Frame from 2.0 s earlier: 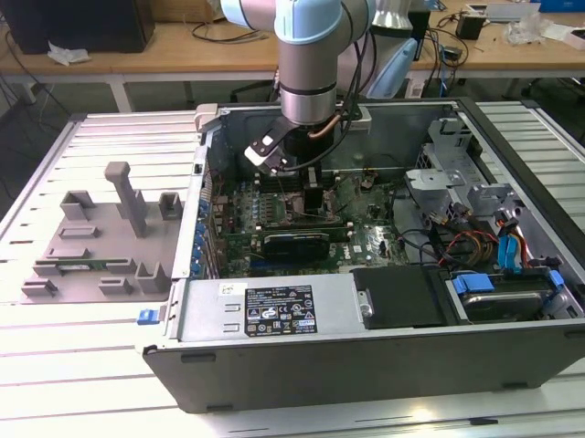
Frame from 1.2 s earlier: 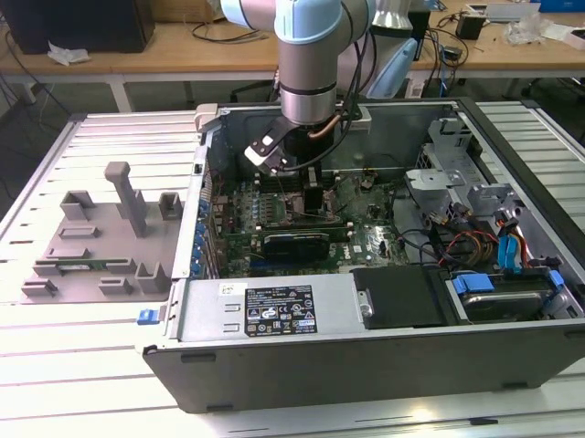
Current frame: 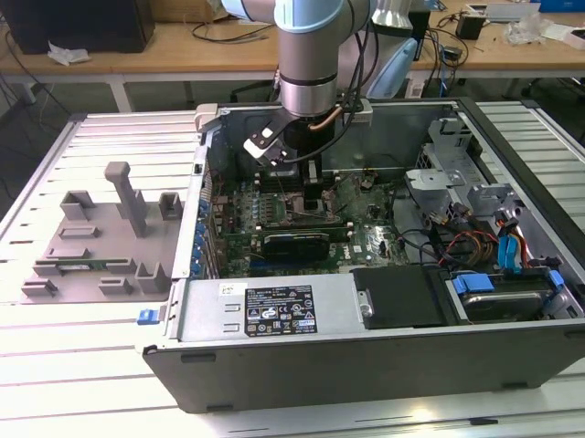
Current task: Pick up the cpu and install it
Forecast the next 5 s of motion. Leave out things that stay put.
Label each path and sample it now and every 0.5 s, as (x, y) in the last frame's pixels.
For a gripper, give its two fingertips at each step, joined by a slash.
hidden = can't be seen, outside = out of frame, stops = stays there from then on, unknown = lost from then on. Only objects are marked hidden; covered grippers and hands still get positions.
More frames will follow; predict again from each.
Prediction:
gripper: (311, 209)/(309, 198) (310, 204)/(310, 203) (310, 204)/(310, 203) (310, 205)/(310, 205) (310, 206)/(310, 206) (310, 207)/(309, 207) (310, 207)/(310, 206) (310, 201)/(310, 201) (311, 195)/(310, 195) (311, 188)/(311, 188) (311, 184)/(311, 184)

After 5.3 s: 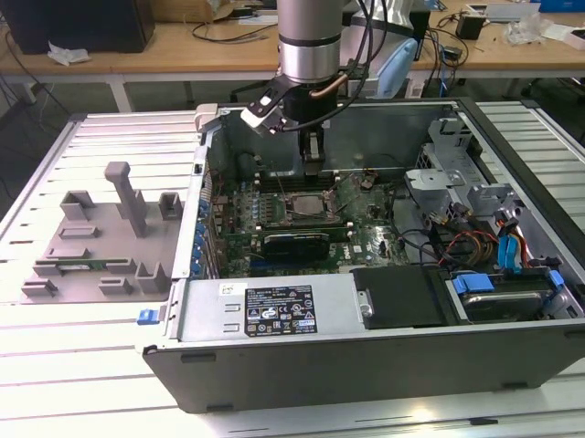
gripper: (311, 184)/(311, 184) (311, 184)/(311, 184) (311, 184)/(311, 184) (312, 179)/(312, 179) (312, 177)/(312, 177) (312, 177)/(312, 176) (318, 177)/(318, 176) (324, 177)/(324, 176) (331, 176)/(331, 176) (340, 176)/(339, 176) (340, 176)/(340, 176)

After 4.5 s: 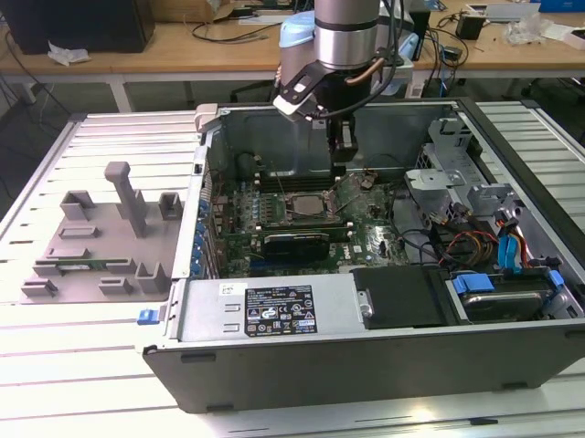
gripper: (340, 176)/(339, 176) (340, 176)/(340, 176) (341, 173)/(341, 173) (341, 173)/(341, 172) (348, 173)/(348, 172) (358, 173)/(358, 172) (368, 174)/(368, 174) (369, 177)/(369, 177) (369, 177)/(369, 177) (369, 181)/(369, 180) (369, 184)/(369, 184)

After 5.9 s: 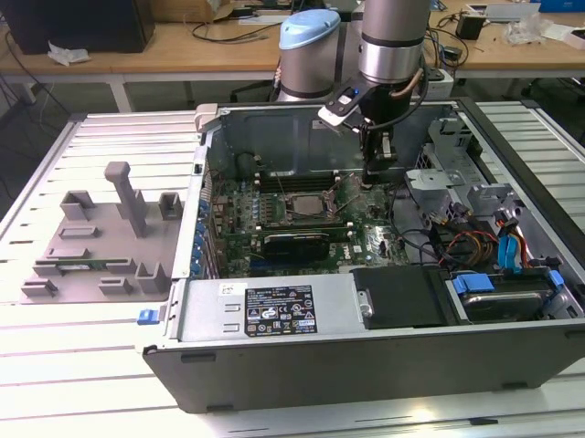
metal CPU socket cover: (346, 193) (345, 192) (345, 192) (344, 191) (341, 190) (334, 189) (328, 190) (322, 194) (316, 199) (310, 204) (309, 204)
gripper: (370, 185)/(370, 184) (369, 185)/(369, 184) (367, 185)/(367, 184) (363, 185)/(363, 184) (358, 185)/(358, 184) (349, 184)/(349, 184) (345, 184)/(345, 184) (345, 184)/(345, 184) (342, 184)/(342, 184) stops

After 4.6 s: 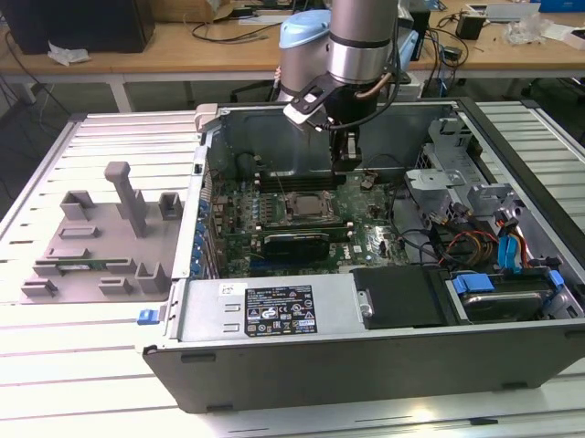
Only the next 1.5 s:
gripper: (338, 184)/(338, 184) (337, 184)/(337, 184) (332, 185)/(332, 185) (323, 186)/(322, 186)

